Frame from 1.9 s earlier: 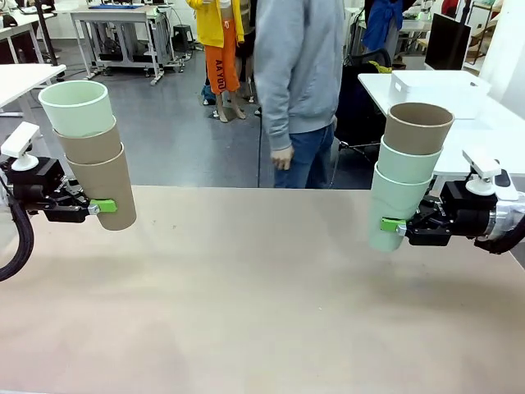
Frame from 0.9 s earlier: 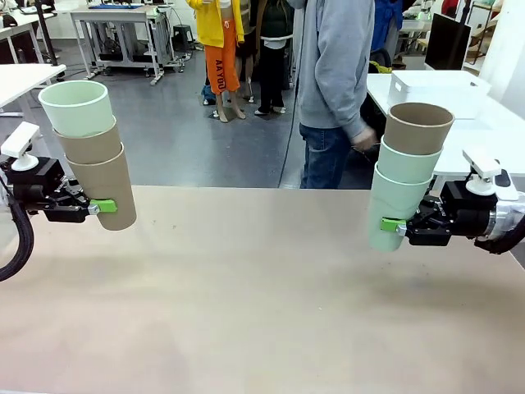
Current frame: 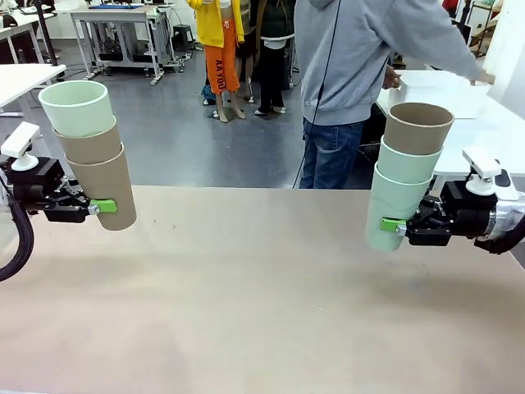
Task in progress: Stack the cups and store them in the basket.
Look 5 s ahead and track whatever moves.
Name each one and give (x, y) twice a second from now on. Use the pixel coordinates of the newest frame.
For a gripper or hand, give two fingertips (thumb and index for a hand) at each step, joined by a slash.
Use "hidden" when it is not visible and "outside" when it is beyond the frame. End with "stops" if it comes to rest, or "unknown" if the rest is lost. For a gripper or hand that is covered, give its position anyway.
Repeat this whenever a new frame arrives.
white plastic basket: (439, 94) (433, 82) (427, 71) (421, 63) (410, 70) (367, 92) (316, 108) (274, 140) (258, 174) (252, 197) (249, 213)
hand on the left: (489, 78)/(494, 83) (472, 71)/(473, 76) (454, 63)/(452, 70) (437, 58)/(431, 65) (407, 56)/(410, 66) (329, 70)/(335, 86) (251, 82)/(251, 99) (202, 105)/(196, 119) (181, 133)/(174, 148) (170, 157)/(163, 173) (164, 172)/(156, 188)
hand on the right: (400, 76)/(399, 85) (403, 61)/(402, 70) (406, 46)/(404, 55) (411, 34)/(408, 43) (422, 37)/(419, 48) (407, 59)/(400, 70) (376, 74)/(379, 81) (347, 114)/(352, 125) (341, 149)/(345, 159) (341, 172)/(344, 183) (342, 189)/(345, 200)

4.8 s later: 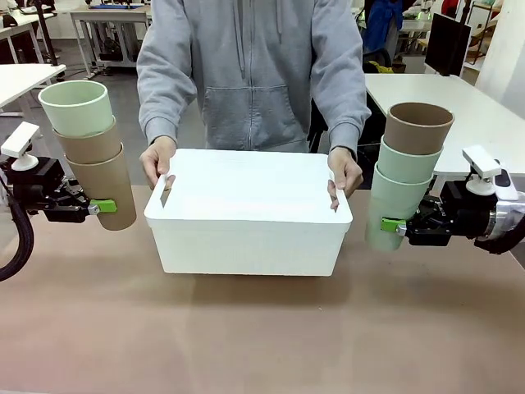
stack of two green cups and one brown cup: (407, 176) (407, 176) (407, 176) (407, 176) (407, 176) (364, 174) (320, 172) (283, 183) (264, 208) (253, 223) (254, 226)
hand on the left: (163, 172)/(156, 187) (165, 173)/(157, 188) (167, 175)/(158, 190) (174, 158)/(164, 175) (183, 136)/(173, 155) (186, 138)/(176, 158) (190, 141)/(179, 160) stops
hand on the right: (340, 186)/(344, 197) (343, 193)/(347, 204) (346, 200)/(350, 212) (348, 212)/(352, 225) (346, 227)/(351, 238) stops
robot's right gripper: (372, 199)/(378, 222) (372, 199)/(378, 222) (372, 199)/(378, 222) (372, 199)/(378, 222) (371, 199)/(378, 222) (374, 172)/(378, 195) (333, 183)/(332, 209) (298, 202)/(293, 227) (279, 229)/(274, 255) (269, 241)/(264, 267) (269, 239)/(263, 265)

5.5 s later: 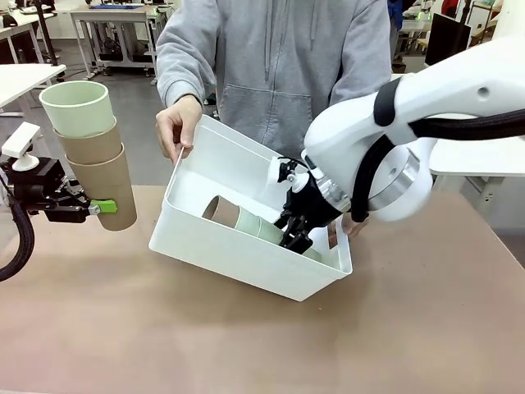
stack of two brown cups and one green cup: (92, 154) (92, 154) (92, 154) (92, 154) (92, 154) (92, 154) (93, 149) (94, 143) (150, 117) (227, 120) (259, 153)
stack of two green cups and one brown cup: (262, 235) (262, 236) (263, 240) (272, 237) (285, 231) (288, 228) (276, 234) (259, 242) stops
white plastic basket: (250, 213) (251, 211) (253, 210) (265, 207) (280, 204) (285, 201) (289, 201) (293, 202) (292, 203) stops
hand on the left: (187, 144)/(176, 163) (188, 144)/(176, 162) (186, 145)/(175, 163) (186, 146)/(176, 163) (183, 157)/(175, 173) (180, 171)/(174, 187) (182, 185)/(177, 199) (186, 199)/(181, 211) (185, 199)/(181, 212) stops
hand on the right: (347, 228)/(351, 236) (348, 229)/(352, 236) (351, 227)/(355, 234) (364, 214)/(367, 225) (381, 190)/(385, 203) (384, 164)/(390, 177) (381, 149)/(390, 161) (378, 137)/(389, 148) (378, 140)/(388, 150) (378, 143)/(388, 153) (378, 145)/(388, 155)
robot's left gripper: (117, 206)/(130, 181) (117, 205)/(130, 180) (117, 205)/(130, 180) (117, 206)/(130, 180) (117, 206)/(130, 180) (117, 206)/(130, 180) (117, 206)/(130, 180) (116, 197)/(129, 173) (141, 161)/(148, 137) (208, 172)/(207, 149) (240, 191)/(235, 169)
robot's right gripper: (272, 232)/(267, 260) (303, 184)/(301, 209) (403, 117)/(410, 135) (472, 142)/(484, 155) stops

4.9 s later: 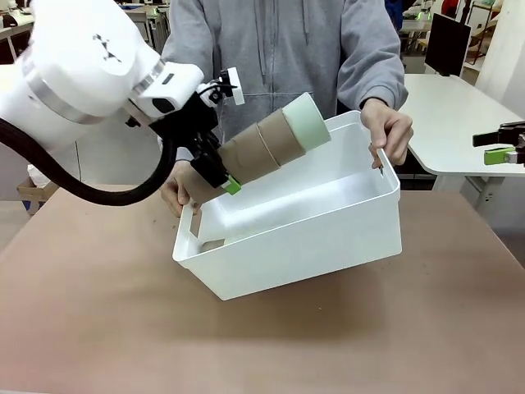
stack of two brown cups and one green cup: (255, 149) (275, 168) (285, 185) (289, 197) (284, 200) (274, 198) (263, 196) (249, 183) (249, 180) (254, 164) (267, 138)
stack of two green cups and one brown cup: (257, 245) (257, 245) (255, 245) (262, 243) (263, 240) (255, 232) (246, 225) hidden hidden hidden hidden
white plastic basket: (290, 206) (290, 206) (287, 206) (292, 204) (294, 203) (289, 200) (284, 196) (270, 184) (269, 181) (275, 166) (279, 137)
hand on the left: (183, 202)/(180, 215) (183, 202)/(179, 215) (182, 202)/(178, 214) (188, 204)/(184, 216) (190, 198)/(186, 211) (184, 183)/(180, 196) (179, 167)/(174, 182) (169, 135)/(161, 149) (169, 135)/(161, 150) (180, 121)/(171, 135) (196, 98)/(189, 111)
hand on the right: (378, 145)/(388, 155) (377, 146)/(387, 156) (375, 146)/(385, 157) (377, 146)/(387, 156) (381, 147)/(390, 157) (381, 149)/(389, 159) (381, 151)/(389, 162) (375, 153)/(383, 163) (373, 147)/(380, 158) (374, 130)/(381, 140) (360, 106)/(367, 113)
robot's left gripper: (235, 190)/(231, 167) (254, 206)/(249, 184) (263, 220)/(259, 198) (274, 229)/(269, 205) (276, 225)/(272, 199) (250, 201)/(251, 179) (176, 110)/(188, 99) (43, 83)/(74, 73) (33, 94)/(66, 81) stops

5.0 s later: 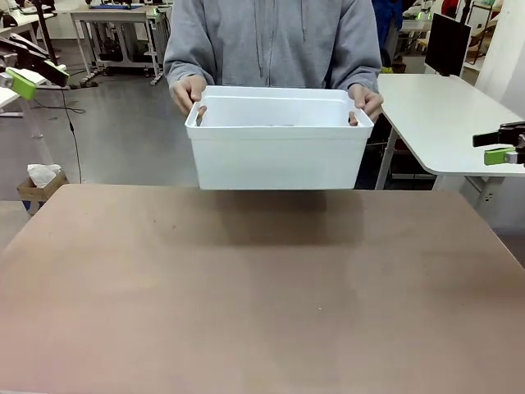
stack of two brown cups and one green cup: (267, 138) (294, 118) (323, 100) (394, 82) (428, 80) hidden hidden hidden hidden hidden hidden
white plastic basket: (279, 137) (302, 120) (329, 103) (398, 81) (430, 72) (443, 77) (450, 89) (454, 100) stops
hand on the left: (196, 98)/(189, 111) (230, 86)/(228, 100) (267, 74)/(270, 88) (378, 68)/(382, 77) (439, 68)/(433, 74) (461, 74)/(456, 81) (471, 87)/(466, 94) (477, 100)/(471, 106) (467, 103)/(462, 109) (412, 118)/(408, 126) (340, 155)/(337, 162)
hand on the right: (360, 106)/(367, 113) (360, 85)/(368, 91) (367, 65)/(377, 70) (407, 42)/(419, 46) (417, 37)/(428, 39) (418, 44)/(429, 46) (424, 57)/(434, 59) (430, 68)/(440, 71) (423, 70)/(432, 73) (390, 73)/(395, 78) outside

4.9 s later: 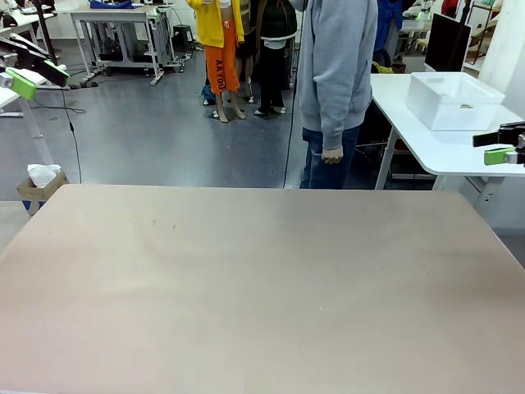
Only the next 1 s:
hand on the left: (342, 155)/(339, 162) (333, 154)/(329, 162) (330, 154)/(325, 163)

